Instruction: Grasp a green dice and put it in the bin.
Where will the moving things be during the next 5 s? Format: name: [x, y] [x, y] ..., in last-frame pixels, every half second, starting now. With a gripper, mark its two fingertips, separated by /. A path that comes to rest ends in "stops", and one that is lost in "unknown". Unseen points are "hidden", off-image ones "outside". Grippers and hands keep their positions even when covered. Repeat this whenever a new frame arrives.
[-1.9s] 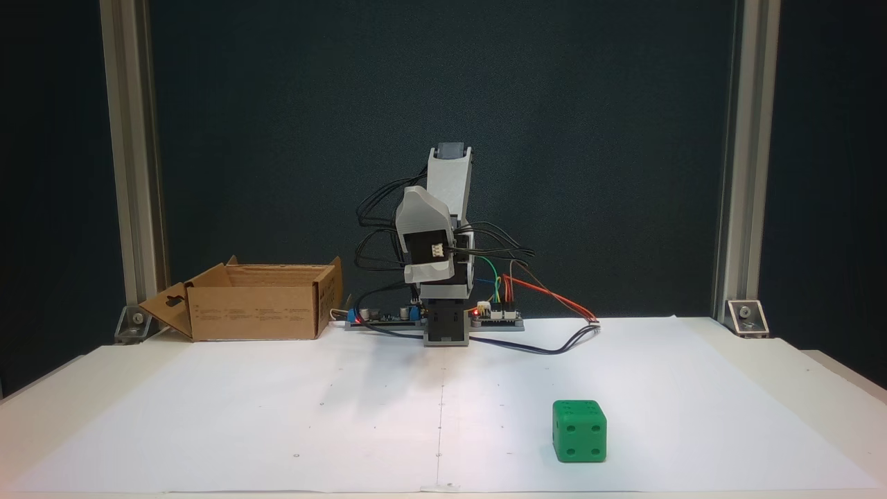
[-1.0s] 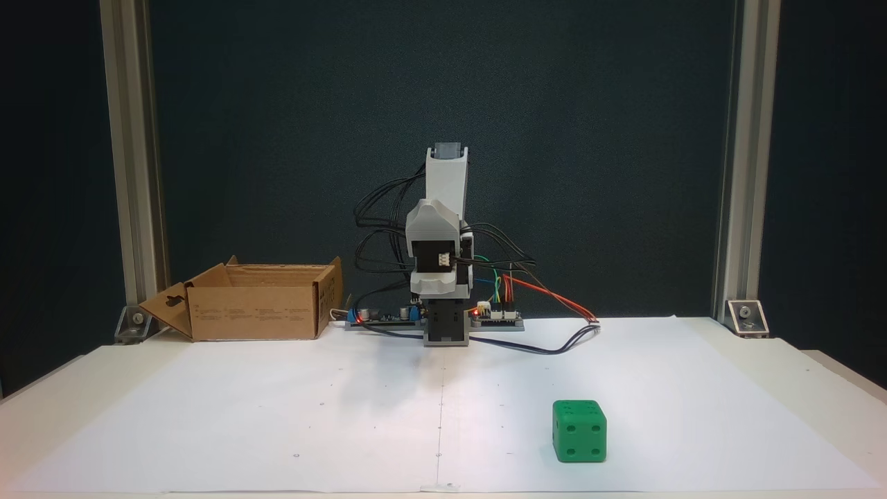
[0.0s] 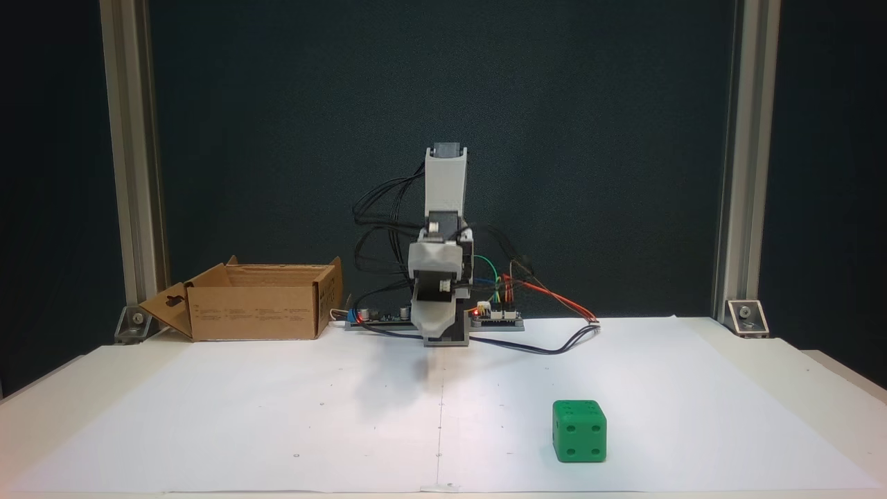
green dice: [579, 431] [579, 431] [579, 431] [579, 431] [579, 431] [579, 431] [579, 431] [579, 431] [579, 431] [579, 431] [566, 395]
gripper: [442, 192]/[438, 251] [447, 187]/[443, 248] [480, 207]/[476, 247] [594, 190]/[572, 233] [631, 274]/[608, 299] [651, 281]/[629, 308] [648, 324]/[627, 344] [652, 388]/[630, 394] [657, 421]/[634, 419] [653, 461]/[632, 453] [647, 479]/[630, 468]

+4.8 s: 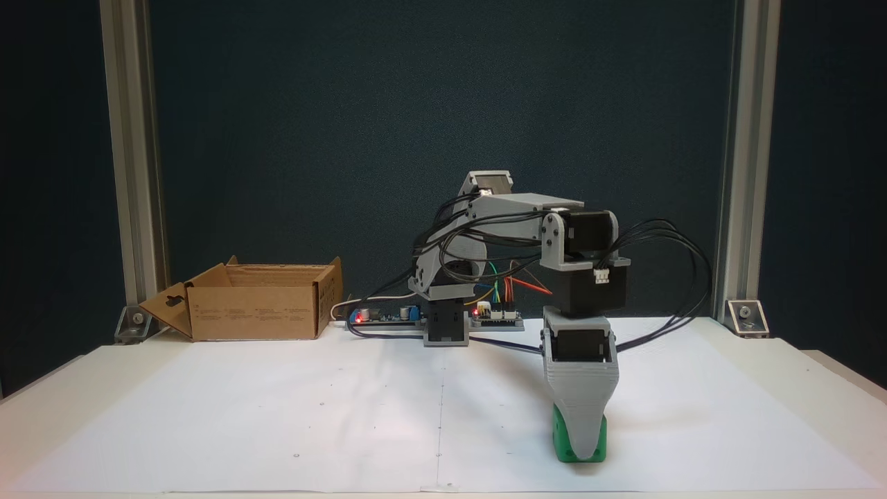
green dice: [579, 431] [546, 341] [512, 251] [387, 211] [241, 217] [255, 259] hidden hidden hidden hidden hidden
gripper: [650, 473]/[631, 462] [639, 481]/[629, 474] [575, 334]/[575, 343] [330, 195]/[352, 218] [149, 175]/[173, 193] [217, 283]/[237, 288] [191, 277]/[230, 290] [165, 74]/[190, 124] [335, 139]/[352, 203] [461, 186]/[461, 247] [445, 239]/[447, 295]

